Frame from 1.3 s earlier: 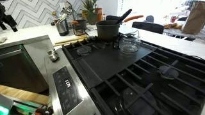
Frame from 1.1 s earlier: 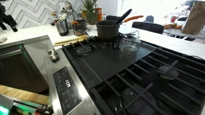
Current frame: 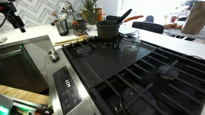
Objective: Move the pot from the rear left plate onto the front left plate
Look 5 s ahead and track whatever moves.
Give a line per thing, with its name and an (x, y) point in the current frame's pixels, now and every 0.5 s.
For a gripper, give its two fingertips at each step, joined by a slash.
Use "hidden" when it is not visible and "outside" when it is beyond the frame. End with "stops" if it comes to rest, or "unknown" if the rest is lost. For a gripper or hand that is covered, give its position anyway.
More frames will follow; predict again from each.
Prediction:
gripper: (25, 32)/(18, 29) (37, 35)/(35, 30) (49, 35)/(52, 29) (54, 34)/(59, 29) (57, 33)/(64, 27) (73, 35)/(81, 28) (81, 33)/(91, 26) (84, 30)/(94, 23) (90, 30)/(98, 22) (95, 30)/(100, 25) (98, 29)/(100, 28)

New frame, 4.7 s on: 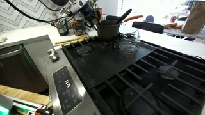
dark pot with orange handle: (109, 30) (110, 29) (107, 28) (104, 30) (101, 32) (97, 33) (93, 33) (87, 34) (85, 35) stops
black cooking utensil: (119, 21) (117, 21) (111, 22) (108, 23) (105, 24) (101, 25) (97, 25) (92, 25) (90, 26) stops
gripper: (96, 30)/(101, 26) (98, 29)/(99, 28) (96, 30)/(96, 30) (92, 31)/(93, 30) (89, 31)/(89, 31) (86, 32)/(86, 31) (80, 32)/(81, 31) (74, 32)/(75, 32) (71, 34)/(72, 33) stops

